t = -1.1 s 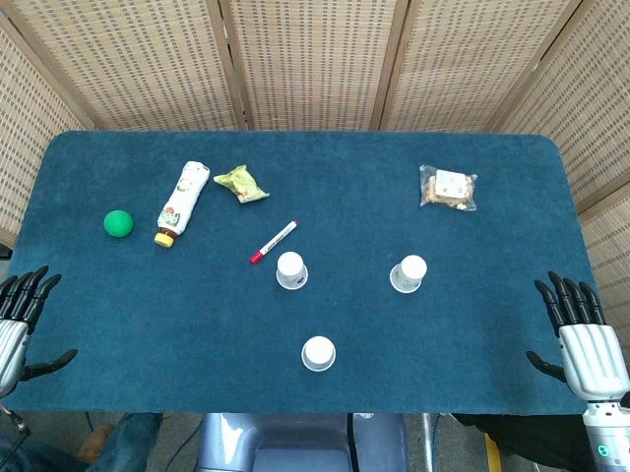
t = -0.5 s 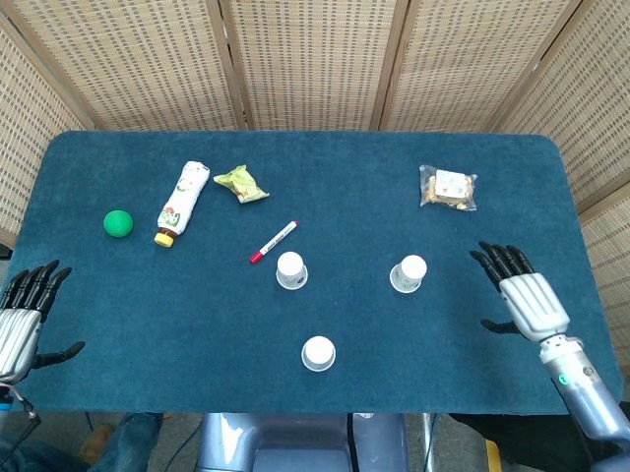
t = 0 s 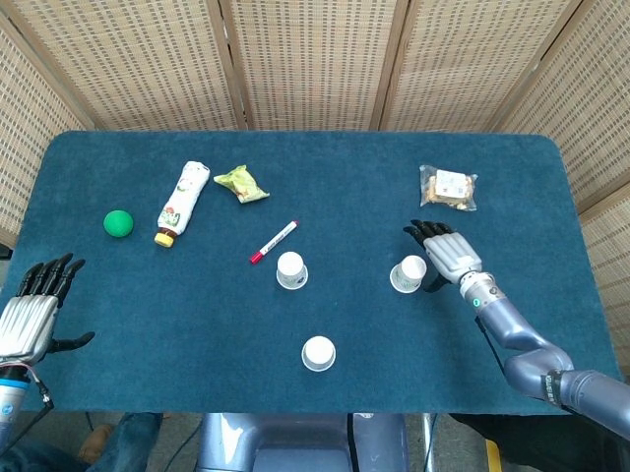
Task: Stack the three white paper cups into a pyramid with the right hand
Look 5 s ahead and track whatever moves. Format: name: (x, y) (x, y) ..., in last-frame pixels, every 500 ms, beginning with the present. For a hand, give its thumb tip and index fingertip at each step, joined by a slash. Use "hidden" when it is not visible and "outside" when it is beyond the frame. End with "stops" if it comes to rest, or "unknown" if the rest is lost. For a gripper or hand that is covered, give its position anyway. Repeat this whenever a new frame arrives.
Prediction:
white paper cup: (408, 273) (396, 273) (354, 264) (330, 269) stops
white paper cup: (318, 353) (318, 353) (318, 353) (318, 353) (318, 353) (318, 353) (318, 353) (319, 353) (315, 344) (302, 302) (298, 260)
left robot hand: (94, 333)/(85, 261) (93, 331)/(82, 258) (91, 328)/(79, 256) (84, 325)/(69, 253) (85, 326)/(72, 254) (88, 329)/(77, 256) stops
right robot hand: (425, 289)/(404, 229) (403, 286)/(393, 248) (359, 276)/(350, 244) (335, 282)/(324, 250) (330, 287)/(303, 230) (348, 318)/(308, 260) (356, 365)/(303, 317) (340, 373)/(294, 337) (327, 359)/(299, 336) (309, 317)/(288, 292) (300, 278)/(283, 249)

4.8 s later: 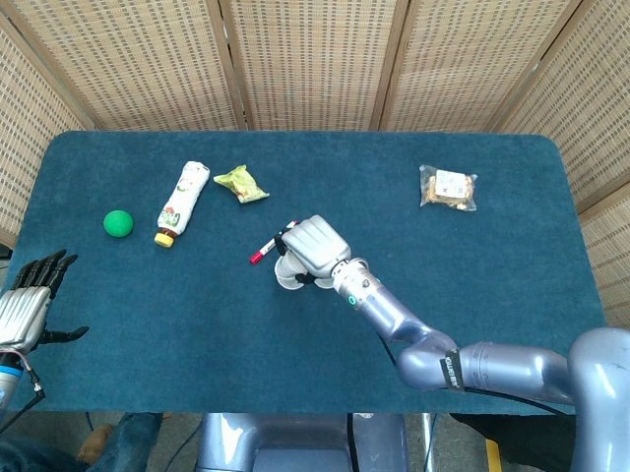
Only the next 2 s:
white paper cup: (294, 262) (302, 258) (308, 257) stops
right robot hand: (297, 278)/(281, 251) (305, 276)/(287, 247) (314, 280)/(284, 238) (319, 281)/(281, 221) (375, 268)/(346, 198)

